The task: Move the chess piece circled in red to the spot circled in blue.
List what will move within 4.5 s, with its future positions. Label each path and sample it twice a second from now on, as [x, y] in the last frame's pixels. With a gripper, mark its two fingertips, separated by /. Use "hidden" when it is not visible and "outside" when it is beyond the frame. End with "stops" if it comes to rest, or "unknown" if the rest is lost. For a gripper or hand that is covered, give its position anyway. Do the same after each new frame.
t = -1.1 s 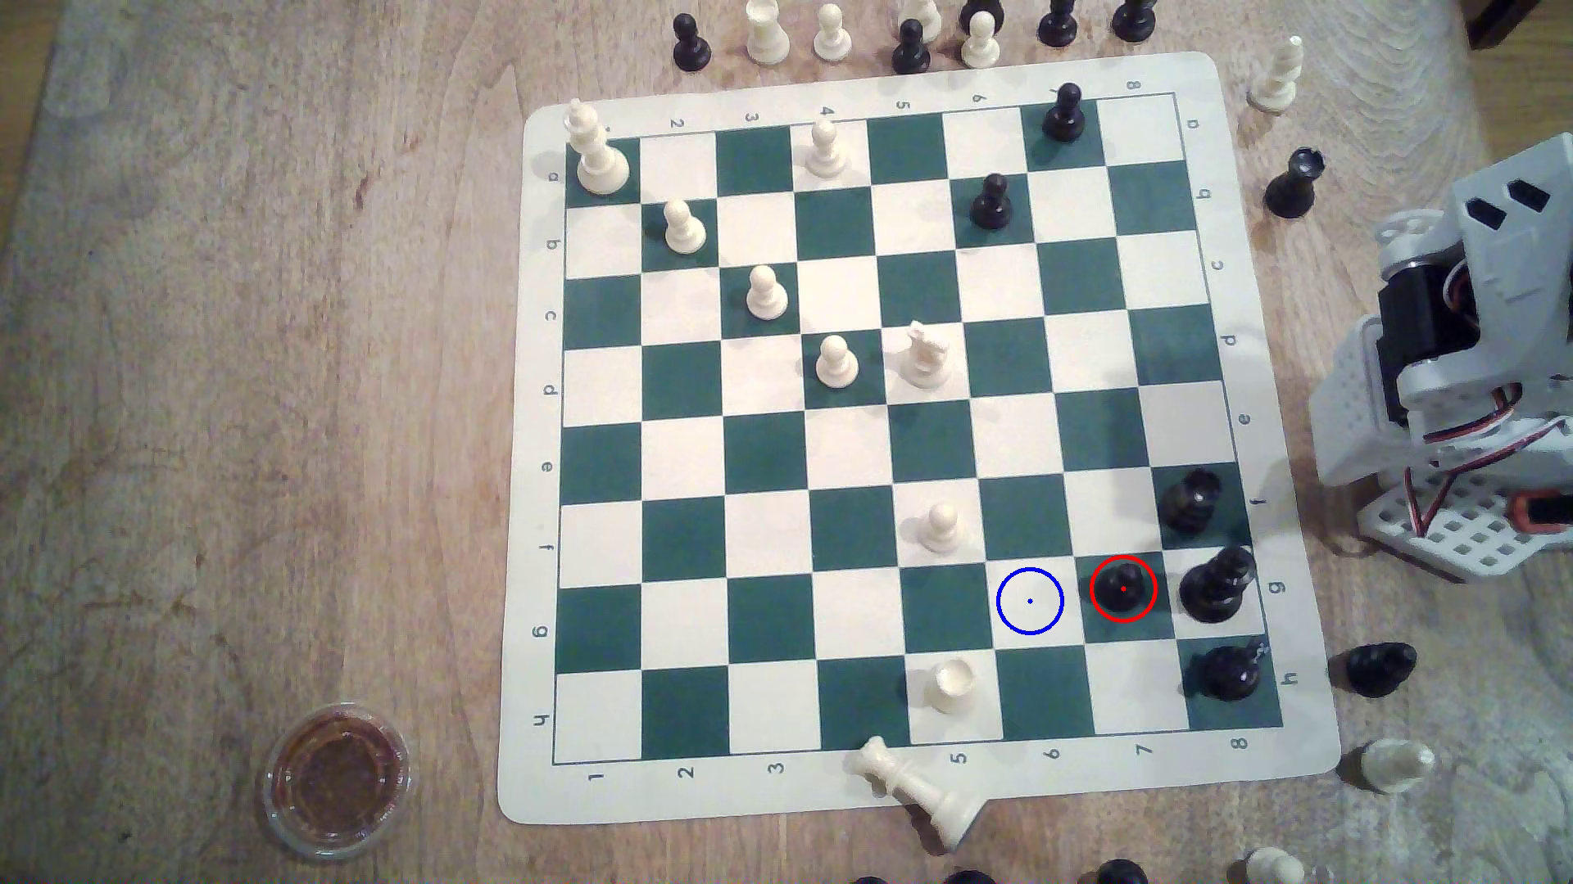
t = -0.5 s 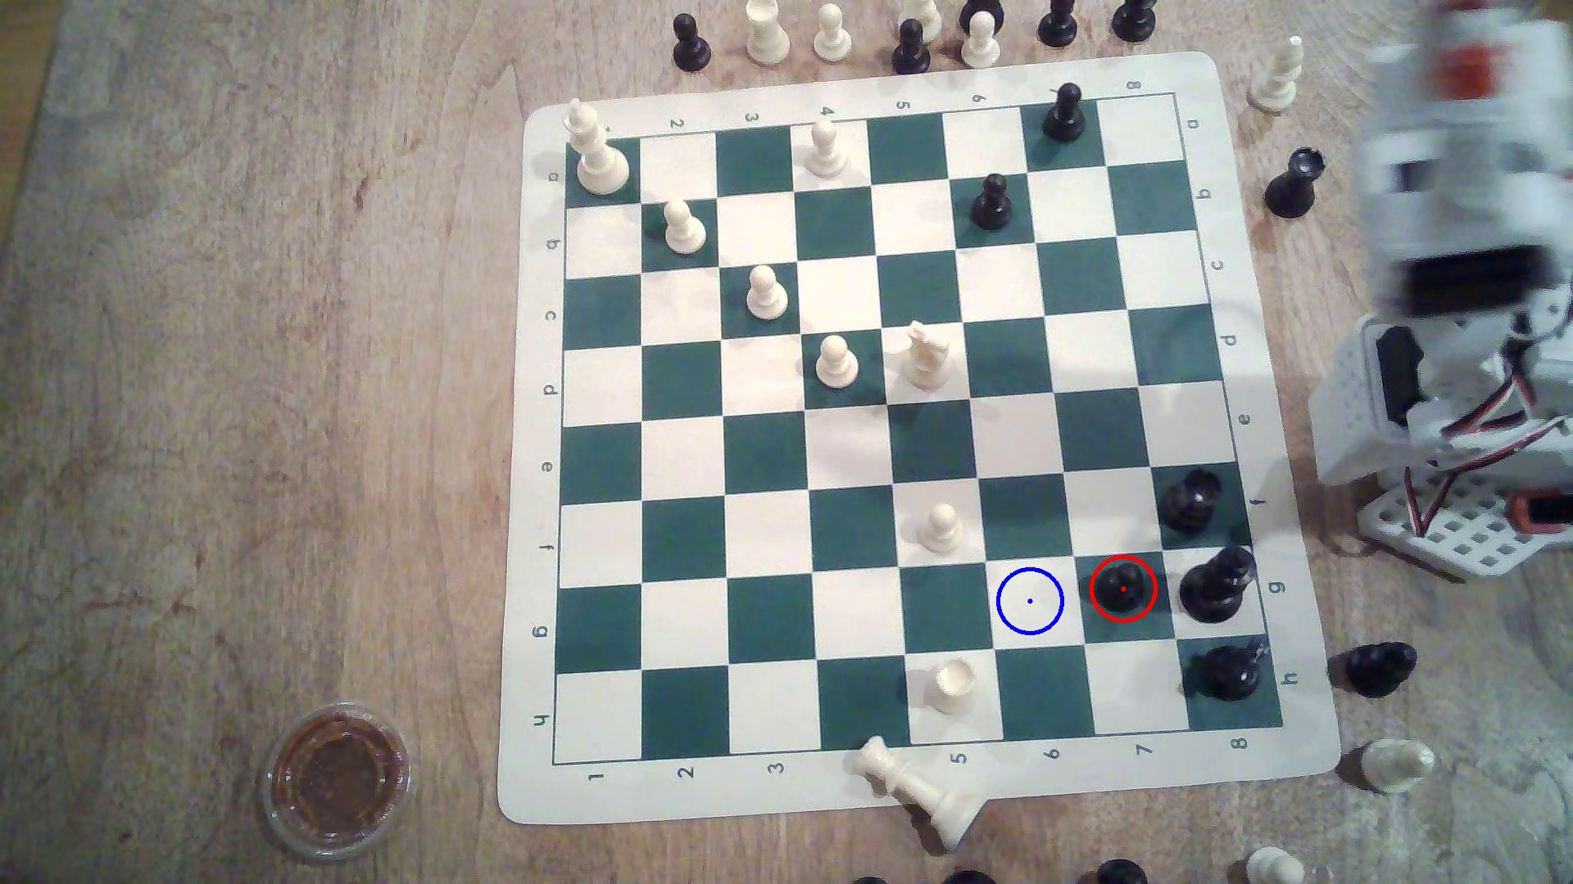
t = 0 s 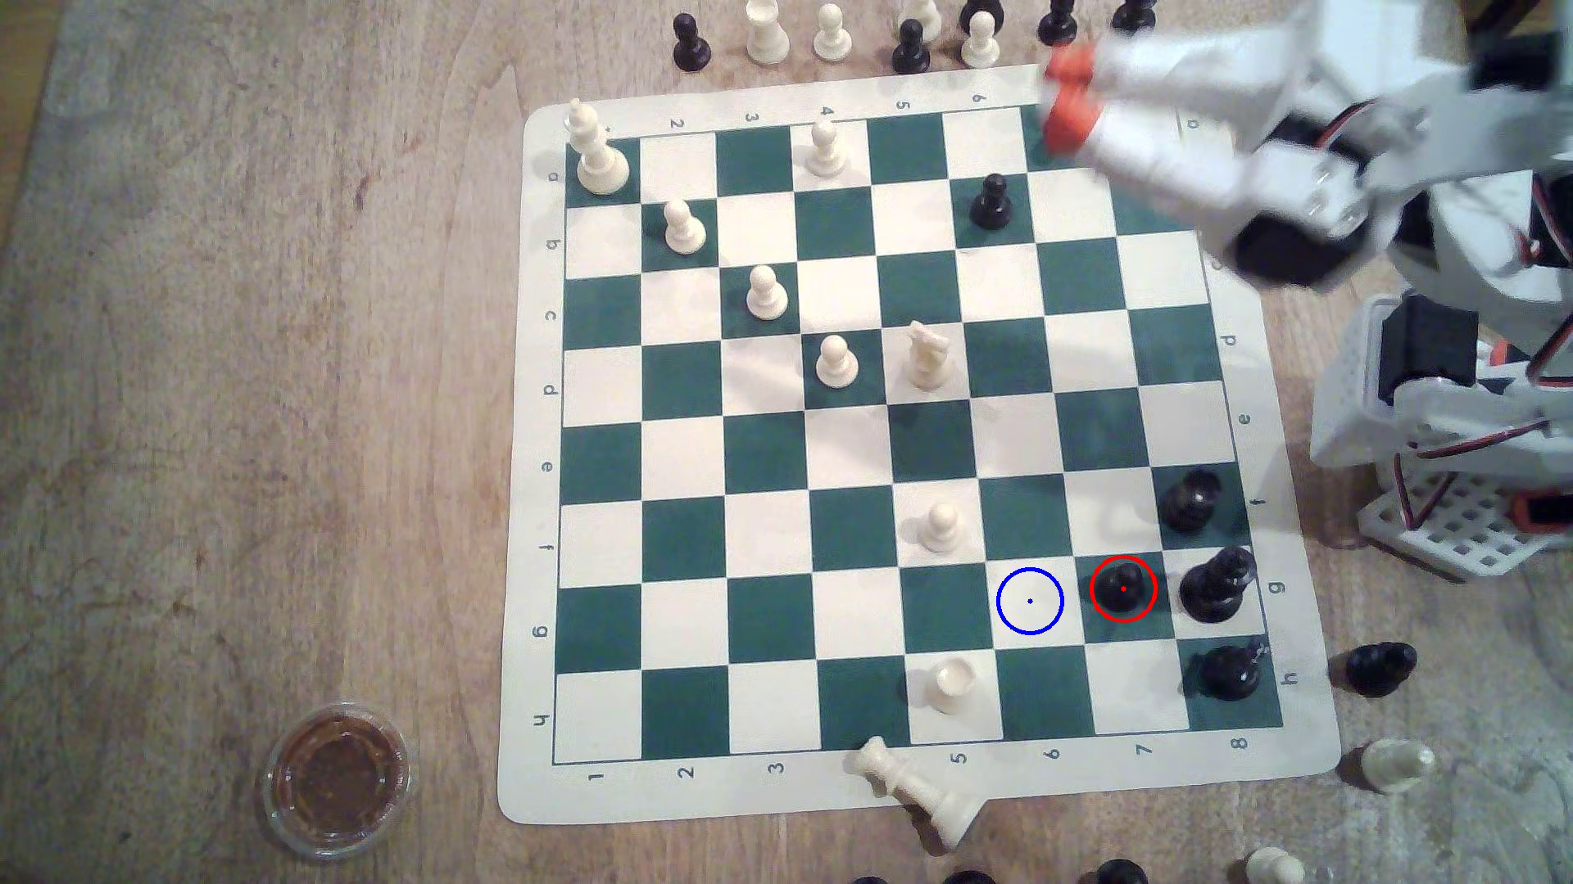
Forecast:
black pawn: [1123, 587] [1123, 587] [1123, 587] [1123, 587] [1123, 587] [1123, 587] [1123, 587] [1123, 587] [1093, 590] [1055, 593]
gripper: [996, 138]/[995, 142] [1129, 419]/[1130, 419] [1182, 510]/[1205, 503] [1159, 545]/[1201, 529] [1141, 565]/[1178, 549] [1124, 582]/[1159, 567] [1129, 592]/[1160, 578] [1126, 595]/[1140, 589] [1117, 579]/[1131, 573] [1059, 609]/[1074, 604]

